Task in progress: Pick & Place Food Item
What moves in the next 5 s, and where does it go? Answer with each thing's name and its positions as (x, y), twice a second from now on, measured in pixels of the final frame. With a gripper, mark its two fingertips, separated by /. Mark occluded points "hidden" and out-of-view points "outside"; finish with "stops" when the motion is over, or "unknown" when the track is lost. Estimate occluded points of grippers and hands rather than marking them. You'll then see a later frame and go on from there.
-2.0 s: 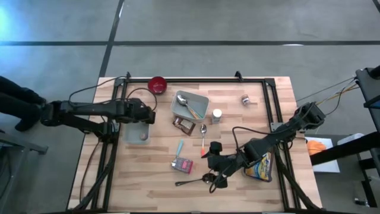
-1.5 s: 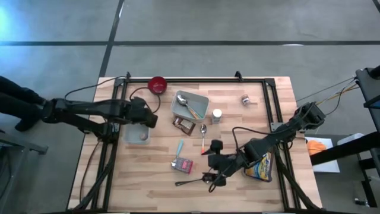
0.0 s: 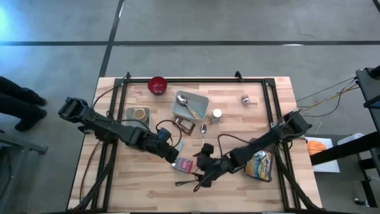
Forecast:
pink-lidded food box: (183, 165) (183, 165) (183, 163) (183, 163) (186, 166) (188, 170) (192, 173) (192, 169) stops
robot's left gripper: (169, 147)/(177, 152) (169, 147)/(176, 153) (169, 147)/(176, 153) (169, 147)/(176, 153) (169, 147)/(176, 153) (174, 151)/(180, 157) (177, 155)/(181, 163) (181, 155)/(183, 164) (182, 153)/(185, 166) (188, 164)/(187, 178) (188, 169)/(185, 182)
robot's right gripper: (191, 172)/(193, 156) (185, 171)/(188, 156) (185, 169)/(189, 155) (185, 170)/(188, 155) (186, 168)/(188, 156) (192, 173)/(190, 161) (199, 175)/(193, 165) (200, 170)/(194, 160) (200, 169)/(194, 160) (197, 172)/(190, 163) (194, 173)/(187, 165)

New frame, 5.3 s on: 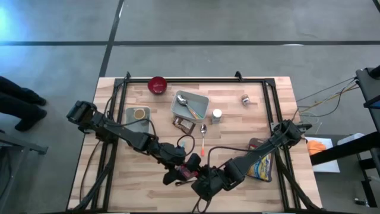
pink-lidded food box: (189, 171) (189, 170) (189, 162) (189, 145) (188, 144) (188, 143) (189, 143) (189, 143) (189, 143) (190, 143) (192, 144)
robot's left gripper: (188, 171)/(186, 180) (188, 172)/(188, 178) (191, 163)/(190, 170) (194, 145)/(193, 153) (193, 143)/(192, 152) (193, 143)/(192, 152) (196, 143)/(194, 152) (196, 144)/(194, 153) (196, 144)/(194, 153) (196, 145)/(194, 154) (198, 146)/(196, 155)
robot's right gripper: (193, 173)/(186, 165) (192, 174)/(184, 162) (193, 167)/(191, 152) (203, 157)/(213, 138) (198, 164)/(203, 142) (208, 156)/(211, 135) (201, 154)/(203, 133) (194, 154)/(196, 135) (193, 155)/(194, 135) stops

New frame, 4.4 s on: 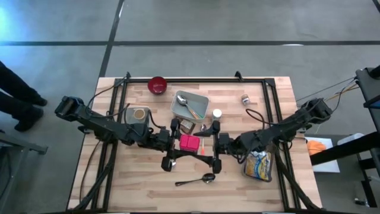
pink-lidded food box: (189, 143) (192, 144) (193, 142) (193, 145) (193, 150) (192, 153) (191, 155) (191, 156) (187, 158) (185, 156) (181, 153)
robot's left gripper: (196, 144)/(194, 154) (198, 146)/(196, 155) (198, 145)/(197, 154) (199, 143)/(196, 156) (196, 142)/(194, 160) (187, 143)/(185, 161) (189, 148)/(187, 165) (191, 149)/(189, 166) (190, 151)/(187, 167) (187, 154)/(186, 163) (185, 155)/(184, 164)
robot's right gripper: (192, 153)/(193, 134) (191, 154)/(191, 135) (191, 149)/(192, 139) (192, 152)/(192, 142) (194, 157)/(194, 147) (197, 161)/(196, 152) (197, 161)/(196, 152) (195, 163)/(195, 154) (192, 165)/(191, 155) (190, 165)/(189, 156) (190, 169)/(188, 155)

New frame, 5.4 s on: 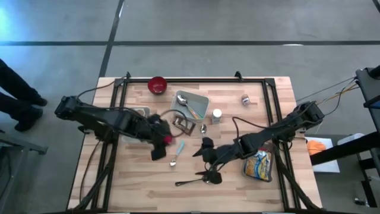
pink-lidded food box: (166, 139) hidden hidden (130, 127) (130, 123) (132, 124) (133, 125) stops
robot's left gripper: (168, 136)/(170, 145) (142, 119)/(148, 124) (130, 126)/(138, 127) (125, 122)/(133, 122) (127, 116)/(135, 116) (128, 118)/(136, 118) (130, 120)/(137, 120) (130, 121)/(137, 120) (128, 122)/(140, 121) (128, 121)/(141, 121) (132, 119)/(145, 119)
robot's right gripper: (195, 173)/(193, 156) (202, 179)/(199, 163) stops

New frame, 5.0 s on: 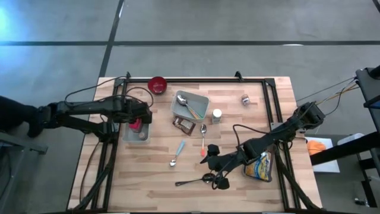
brown snack packet: (184, 125) (184, 125) (184, 125) (184, 125) (184, 125) (184, 125) (185, 125) (186, 125) (186, 131) (187, 140) (185, 158)
robot's left gripper: (132, 119)/(145, 119) (132, 117)/(146, 119) (151, 120)/(162, 122) (165, 119)/(173, 121) (167, 116)/(175, 119) (171, 118)/(178, 121) (173, 119)/(180, 121) (176, 122)/(180, 124) (180, 130)/(181, 130) (183, 136)/(184, 137) (185, 153)/(185, 154)
robot's right gripper: (204, 180)/(200, 163) (204, 180)/(200, 163) (203, 179)/(201, 163) (204, 179)/(201, 163) (206, 178)/(203, 162) (206, 178)/(203, 162) (206, 178)/(203, 162) (206, 178)/(203, 162) (207, 178)/(203, 162) (209, 174)/(206, 155) (211, 183)/(206, 164)

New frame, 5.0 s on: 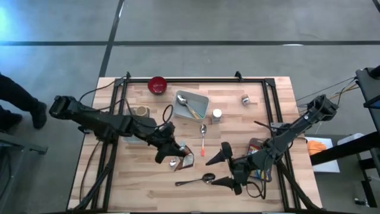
brown snack packet: (185, 159) (187, 160) (188, 162) (188, 163) (188, 164) (189, 167) (190, 168) (186, 158) (183, 153) stops
robot's left gripper: (185, 153)/(184, 155) (189, 155)/(188, 157) (190, 157)/(190, 158) (190, 157)/(189, 159) (191, 156)/(190, 158) (192, 152)/(190, 160) (188, 141)/(186, 153) (181, 148)/(180, 162) (178, 143)/(180, 156) (180, 143)/(182, 152) (182, 150)/(182, 150)
robot's right gripper: (211, 183)/(206, 165) (202, 176)/(196, 157) (196, 175)/(190, 158) (192, 168)/(190, 162) (192, 166)/(191, 165) (193, 169)/(193, 169) (193, 171)/(193, 170) (189, 150)/(189, 149) (187, 151)/(187, 150) stops

